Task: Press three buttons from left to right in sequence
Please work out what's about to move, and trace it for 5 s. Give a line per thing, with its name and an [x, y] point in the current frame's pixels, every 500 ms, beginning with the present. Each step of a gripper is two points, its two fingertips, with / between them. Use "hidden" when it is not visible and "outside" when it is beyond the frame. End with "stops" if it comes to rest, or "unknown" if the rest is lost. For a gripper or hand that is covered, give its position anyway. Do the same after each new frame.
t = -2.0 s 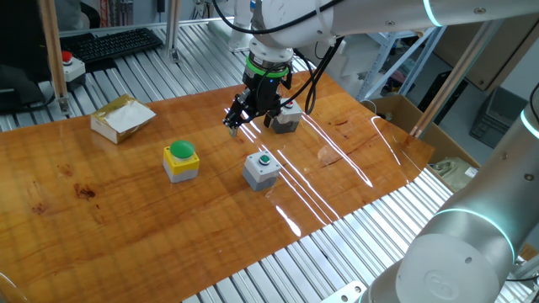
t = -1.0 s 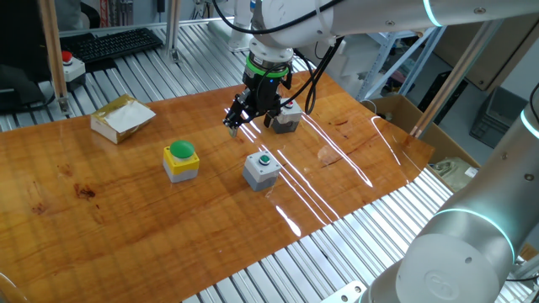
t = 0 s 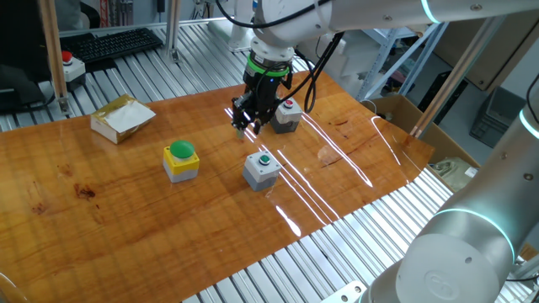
gripper: [237, 137]/[258, 131] [246, 136]/[249, 135] [248, 135]/[248, 135] [249, 125]/[249, 125] [251, 116]/[251, 116] [254, 113]/[254, 113] [252, 107]/[252, 107] [254, 101]/[254, 101] [261, 105]/[261, 105] stops

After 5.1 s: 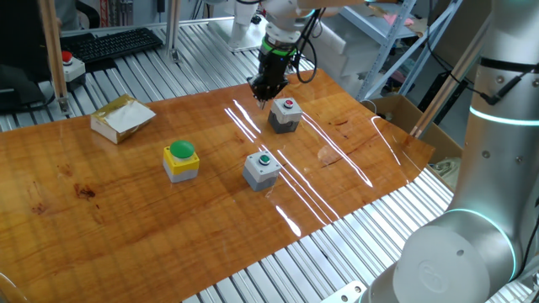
gripper: [260, 107]/[260, 107] [261, 108]/[261, 108] [260, 107]/[260, 107] [263, 106]/[263, 106] [274, 99]/[274, 99] [283, 97]/[283, 97] stops

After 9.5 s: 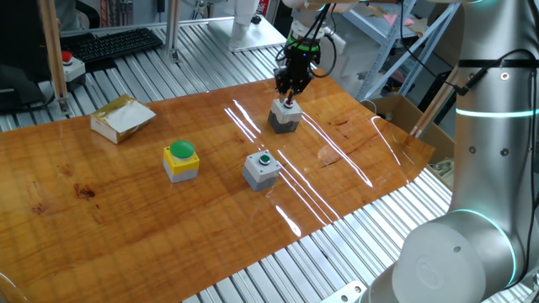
gripper: [282, 100]/[288, 100] [282, 101]/[288, 102] [282, 102]/[288, 102] [282, 98]/[288, 98] [285, 101]/[291, 101] [289, 102]/[289, 102] [290, 102]/[290, 102] [289, 101]/[289, 101] [289, 105]/[289, 105] [288, 122]/[293, 121] [283, 140]/[289, 139]

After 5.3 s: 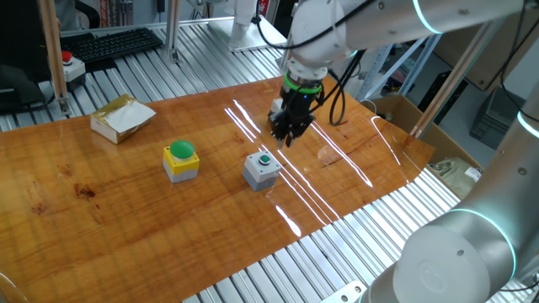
gripper: [278, 149]/[284, 148] [272, 155]/[282, 153] [272, 155]/[282, 153] [272, 155]/[282, 153] [272, 155]/[282, 153] [271, 155]/[283, 153] [270, 155]/[283, 153] [265, 158]/[278, 156] stops

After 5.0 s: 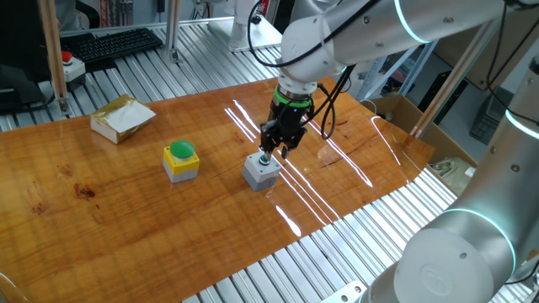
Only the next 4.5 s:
gripper: [268, 158]/[281, 157] [266, 159]/[279, 157] [265, 159]/[278, 157] [270, 157]/[283, 156] [265, 154]/[278, 152] [257, 155]/[259, 155] [241, 158]/[241, 158] stops

